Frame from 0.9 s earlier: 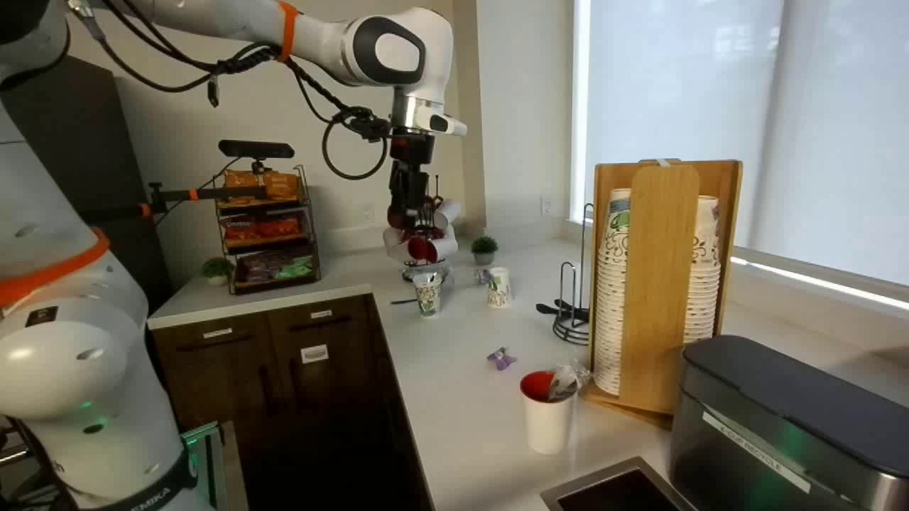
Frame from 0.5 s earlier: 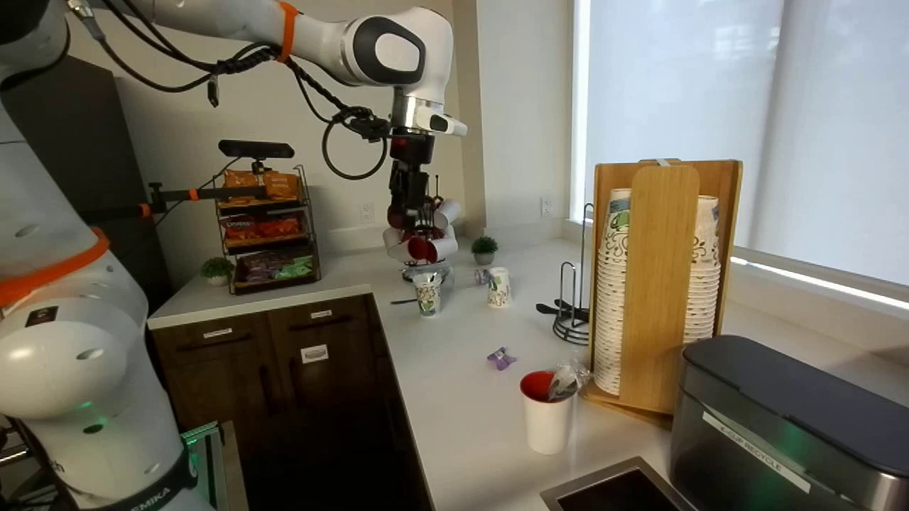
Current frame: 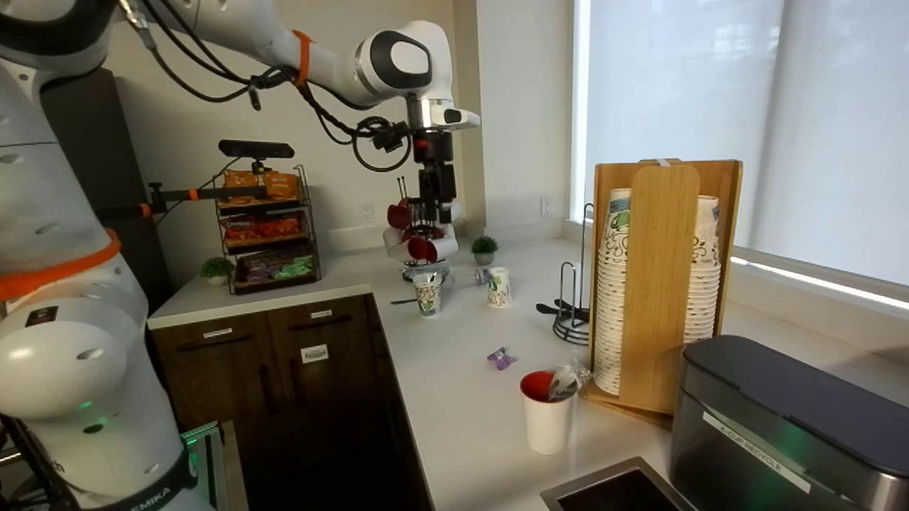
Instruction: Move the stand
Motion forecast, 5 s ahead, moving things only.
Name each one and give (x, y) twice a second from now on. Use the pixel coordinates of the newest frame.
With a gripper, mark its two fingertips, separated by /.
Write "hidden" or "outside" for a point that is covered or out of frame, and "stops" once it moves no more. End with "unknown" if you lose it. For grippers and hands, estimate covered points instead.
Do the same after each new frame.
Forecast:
gripper: (447, 224)/(433, 222) (503, 243)/(492, 243) (533, 258)/(517, 254) (553, 258)/(539, 255) (549, 260)/(541, 257) (516, 266)/(526, 263) (500, 253)/(521, 251) (506, 254)/(527, 247) (534, 271)/(549, 257) (546, 276)/(559, 260) (556, 269)/(568, 251)

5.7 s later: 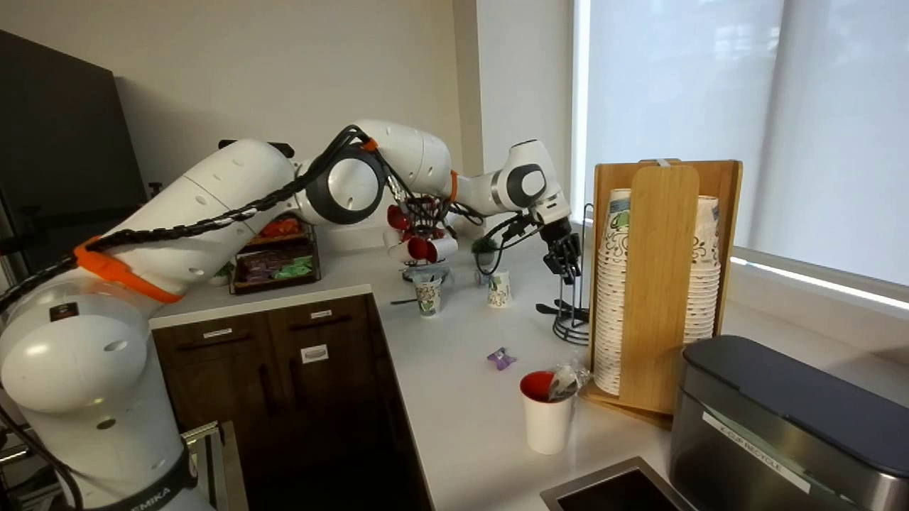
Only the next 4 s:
black wire paper towel stand: (579, 280) (564, 270) (548, 261) (521, 254) (514, 254) (497, 263) (495, 278) (503, 284) (510, 285)
black tongs: (567, 311) (548, 303) (530, 295) (500, 289) (494, 291) (478, 304) (476, 317) (483, 325) (491, 329)
gripper: (571, 284)/(578, 276) (561, 281)/(563, 279) (540, 266)/(542, 265) (516, 251)/(517, 251) (507, 251)/(509, 251) (489, 262)/(490, 262) (483, 278)/(485, 277) (492, 261)/(506, 256) (501, 227)/(526, 217)

